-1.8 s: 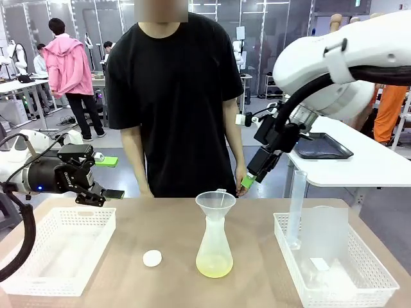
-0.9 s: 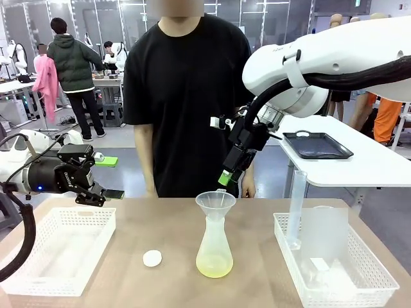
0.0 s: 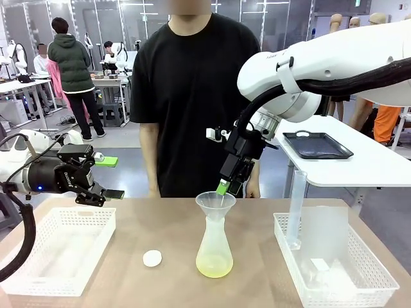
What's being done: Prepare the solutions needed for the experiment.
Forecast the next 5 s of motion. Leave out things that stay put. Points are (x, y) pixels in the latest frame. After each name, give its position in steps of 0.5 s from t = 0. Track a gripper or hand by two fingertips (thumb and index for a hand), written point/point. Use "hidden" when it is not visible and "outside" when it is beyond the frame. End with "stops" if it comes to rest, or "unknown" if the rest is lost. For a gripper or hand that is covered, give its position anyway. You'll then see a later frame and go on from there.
translucent plastic funnel: (216, 207) (216, 207) (216, 207) (216, 207) (217, 206) (217, 204) (220, 198) (222, 186) (223, 172) (260, 176) (306, 184)
hand on the left: (160, 201)/(156, 208) (160, 201)/(156, 208) (159, 201)/(155, 208) (159, 201)/(155, 208) (159, 201)/(155, 208) (159, 201)/(155, 208) (160, 201)/(156, 208) (160, 201)/(156, 208) (160, 201)/(156, 208) (173, 202)/(167, 212) (189, 203)/(181, 217)
robot's right gripper: (232, 195)/(219, 194) (230, 201)/(219, 200) (226, 205)/(220, 204) (224, 206)/(221, 205) (222, 206)/(222, 206) (222, 204)/(222, 204) (225, 198)/(225, 198) (226, 184)/(226, 184) (228, 169)/(228, 169) (236, 166)/(235, 166) (291, 170)/(291, 170)

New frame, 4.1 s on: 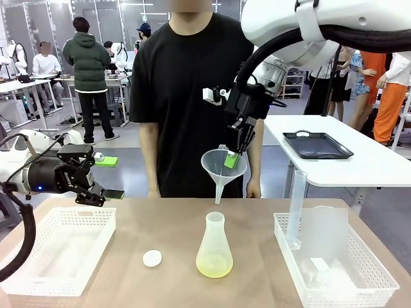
translucent plastic funnel: (223, 169) (269, 177) (316, 185) (362, 193) (355, 202) (349, 210) (343, 232) (336, 243) (330, 252) (331, 267) (333, 269)
conical flask with yellow liquid: (215, 249) (215, 249) (215, 249) (215, 249) (213, 238) (212, 226) (206, 216) (202, 193) (209, 184) (204, 190) (198, 191)
white screw cap: (152, 258) (152, 258) (152, 258) (152, 258) (152, 258) (152, 258) (152, 258) (152, 258) (152, 259) (200, 159) (193, 161)
hand on the left: (160, 201)/(156, 208) (176, 202)/(170, 213) (192, 203)/(184, 218) (209, 204)/(198, 223) (209, 196)/(206, 213) (209, 189)/(213, 204) (205, 179)/(209, 197) (204, 154)/(199, 170) (161, 254)/(152, 269) (200, 154)/(202, 164) (192, 157)/(187, 167)
hand on the right: (249, 198)/(253, 201) (249, 196)/(253, 200) (250, 195)/(253, 199) (250, 194)/(253, 198) (251, 188)/(254, 192) (252, 181)/(254, 186) (237, 175)/(238, 183) (211, 162)/(208, 175) (216, 155)/(214, 167) (211, 162)/(207, 175) (203, 162)/(198, 171)
robot's right gripper: (229, 167)/(228, 167) (242, 167)/(241, 167) (306, 172)/(305, 172) (364, 187)/(363, 187) (365, 189)/(365, 189) (356, 199)/(355, 199) (351, 228)/(350, 227) (344, 244)/(343, 243) (343, 249)/(336, 246) (342, 249)/(332, 244) (346, 249)/(329, 242)

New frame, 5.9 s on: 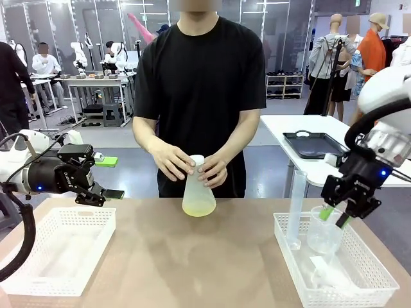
translucent plastic funnel: (335, 269) (335, 269) (335, 269) (335, 269) (335, 269) (335, 269) (335, 269) (335, 269) (335, 269) (336, 262) (328, 211)
conical flask with yellow liquid: (198, 190) (198, 193) (196, 204) (194, 218) (192, 232) (190, 246) stops
white screw cap: (196, 160) (191, 163) (192, 173) (191, 187) (190, 201) (188, 215) stops
white perforated plastic basket: (333, 263) (333, 263) (333, 263) (333, 263) (333, 263) (333, 263) (333, 263) (333, 263) (333, 263) (333, 257) (320, 205)
translucent graduated cylinder: (296, 210) (296, 210) (296, 210) (296, 210) (296, 210) (296, 210) (296, 210) (296, 210) (296, 210) (298, 205) (294, 166)
clear plastic beaker: (326, 230) (326, 230) (326, 230) (326, 230) (326, 230) (326, 230) (326, 230) (326, 230) (326, 230) (327, 225) (320, 184)
hand on the left: (190, 157)/(194, 164) (194, 159)/(194, 173) (199, 169)/(196, 180) (193, 176)/(190, 184) (185, 181)/(182, 187) (177, 186)/(174, 191) (193, 187)/(190, 191) (238, 199)/(238, 204) (318, 249)/(322, 261) (348, 277)/(352, 289) (325, 215)/(328, 223)
hand on the right: (205, 160)/(199, 171) (200, 162)/(195, 172) (201, 172)/(212, 174) (211, 176)/(223, 178) (222, 179)/(230, 182) (233, 181)/(237, 187) (239, 179)/(242, 184) (253, 176)/(253, 182) (276, 192)/(279, 200) (288, 204)/(301, 211) (288, 168)/(302, 175)
robot's left gripper: (118, 165)/(124, 194) (118, 165)/(124, 194) (117, 165)/(124, 194) (117, 165)/(124, 194) (117, 165)/(124, 194) (117, 165)/(124, 194) (117, 165)/(124, 194) (117, 162)/(124, 186) (124, 171)/(125, 170) (129, 177)/(124, 167) (129, 177)/(124, 167)
robot's right gripper: (338, 228)/(322, 219) (326, 193)/(306, 170) (319, 180)/(303, 148) (317, 167)/(312, 128) (314, 163)/(315, 122) stops

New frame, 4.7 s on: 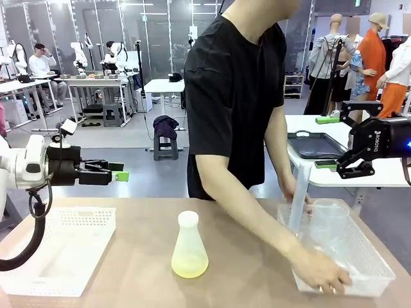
translucent plastic funnel: (337, 258) (321, 179) (313, 146) (323, 140) stops
white perforated plastic basket: (333, 252) (311, 174) (305, 141) (317, 137) (318, 140) stops
translucent graduated cylinder: (299, 201) (292, 142) (289, 119) (301, 118) (303, 121) stops
clear plastic beaker: (328, 222) (314, 158) (306, 134) (315, 130) stops
hand on the left: (347, 274)/(350, 284) (311, 176)/(313, 182) (309, 146)/(310, 151) (322, 139)/(323, 144) (324, 142)/(324, 146) stops
hand on the right: (290, 201)/(307, 209) (286, 146)/(299, 152) (285, 124)/(295, 128) (298, 121)/(305, 126) (299, 124)/(306, 129) stops
robot's left gripper: (129, 177)/(124, 167) (129, 177)/(124, 167) (139, 192)/(136, 172) (139, 203)/(137, 181) (147, 213)/(148, 192) (166, 232)/(170, 212) (176, 243)/(182, 223) (182, 245)/(189, 225) (194, 247)/(201, 227) (202, 244)/(207, 227) (206, 240)/(209, 232)

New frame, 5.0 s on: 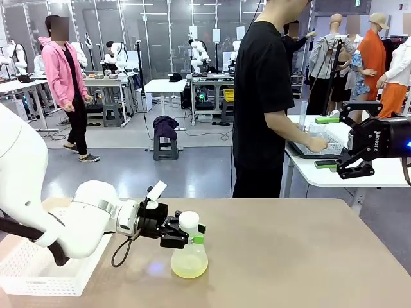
conical flask with yellow liquid: (189, 250) (189, 248) (163, 236) (136, 223) (105, 209) (67, 204) (56, 216) (63, 231) (67, 242) stops
white screw cap: (189, 219) (189, 218) (161, 204) (133, 190) (99, 175) (55, 171) (44, 184) (53, 200) (59, 212) (62, 214) (62, 215)
robot's left gripper: (206, 240)/(209, 232) (208, 234)/(209, 231) (202, 228)/(204, 223) (176, 206)/(178, 201) (124, 189)/(126, 184) (75, 178)/(76, 173) (70, 194)/(71, 189) (77, 208)/(78, 203) (82, 222)/(83, 217) (83, 225)/(84, 218) (73, 233)/(77, 217)

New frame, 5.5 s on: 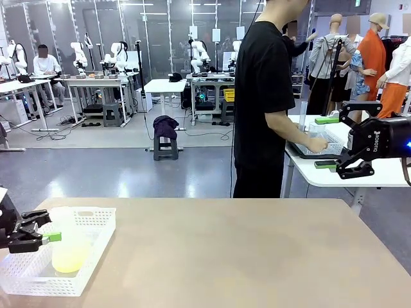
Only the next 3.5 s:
robot's left gripper: (61, 237)/(64, 218) (62, 238)/(66, 219) (61, 238)/(65, 218) (10, 238)/(15, 218) outside outside outside outside

